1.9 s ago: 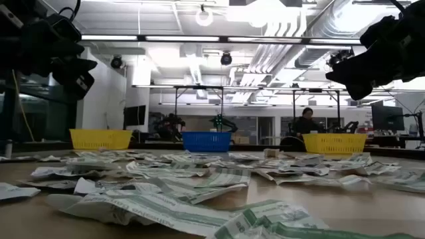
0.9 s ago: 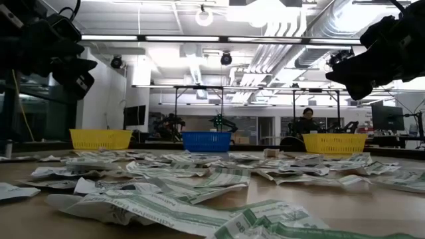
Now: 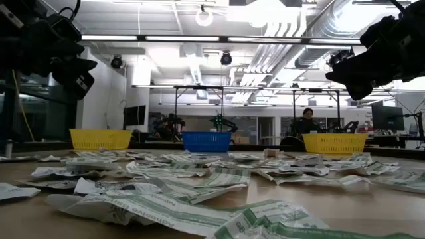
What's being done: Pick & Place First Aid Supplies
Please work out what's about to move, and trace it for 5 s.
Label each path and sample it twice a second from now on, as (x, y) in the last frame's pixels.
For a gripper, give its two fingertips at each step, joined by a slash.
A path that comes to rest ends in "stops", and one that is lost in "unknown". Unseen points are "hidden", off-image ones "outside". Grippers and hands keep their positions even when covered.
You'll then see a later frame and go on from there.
robot's left gripper: (93, 56)/(81, 41) (93, 56)/(82, 41) (109, 58)/(104, 43) (116, 42)/(114, 29) (111, 61)/(113, 53) (81, 94)/(87, 90) (71, 118)/(79, 117) (72, 132)/(87, 134) (71, 139)/(86, 141) (64, 149)/(77, 151) (63, 150)/(72, 151)

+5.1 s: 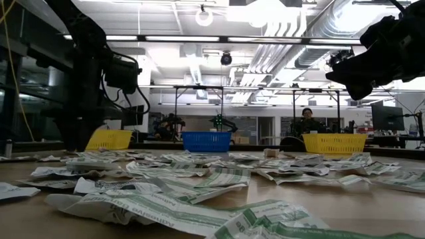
small white first aid packet: (74, 153) (59, 151) (55, 127) (29, 92) hidden hidden hidden hidden hidden hidden hidden
robot's left gripper: (63, 150)/(71, 150) (62, 143)/(63, 143) (64, 138)/(65, 138) (26, 80)/(26, 80) outside outside outside outside outside outside (16, 111)/(21, 110)

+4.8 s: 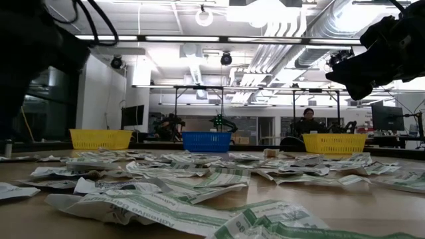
small white first aid packet: (16, 159) (16, 159) (16, 159) (14, 158) (10, 155) (9, 147) hidden hidden hidden hidden hidden
robot's left gripper: (8, 102)/(12, 100) (7, 120)/(18, 124) outside outside outside outside outside outside outside outside outside

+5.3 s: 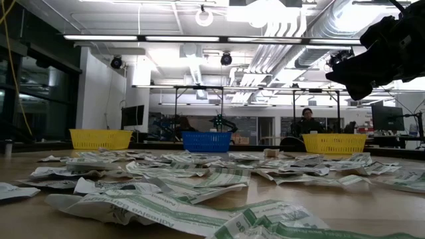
small white first aid packet: (106, 151) (106, 151) (106, 151) (106, 151) (106, 151) (106, 148) (106, 139) (106, 131) (107, 125) stops
robot's left gripper: outside outside (85, 75)/(99, 65) (124, 104)/(137, 99) (117, 125)/(124, 122) (103, 137)/(104, 137) (99, 144)/(99, 145) (97, 139)/(97, 139) (109, 109)/(109, 109) (103, 112)/(103, 112) (106, 115)/(110, 115)

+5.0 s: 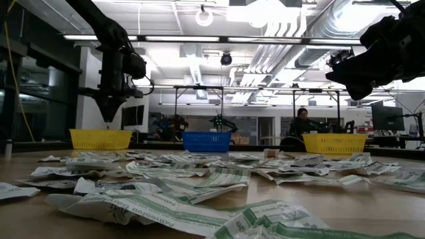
small white first aid packet: (139, 155) (139, 155) (139, 155) (139, 155) (139, 155) (139, 155) (139, 155) (138, 155) (138, 134) (129, 121) (118, 119)
robot's left gripper: (106, 115)/(110, 115) (119, 112)/(124, 112) (140, 111)/(142, 110) (142, 126)/(144, 123) (143, 135)/(145, 135) (141, 139)/(141, 139) (141, 146)/(142, 147) (139, 146)/(140, 146) (141, 123)/(141, 123) (130, 111)/(130, 111) (120, 114)/(120, 114)

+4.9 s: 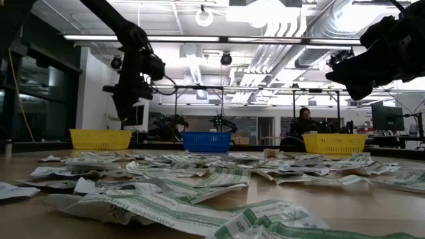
green and white bandage packet: (98, 155) (98, 155) (98, 155) (98, 155) (98, 155) (98, 155) (98, 155) (98, 153) (100, 152) (136, 128) (163, 112)
robot's left gripper: (121, 113)/(121, 113) (117, 114)/(119, 114) (117, 112)/(120, 113) (117, 111)/(118, 110) (84, 116)/(86, 114) (91, 131)/(90, 130) (94, 138)/(90, 137) (94, 148)/(90, 149) (91, 151)/(90, 151) (136, 118)/(136, 118) (169, 101)/(169, 101)

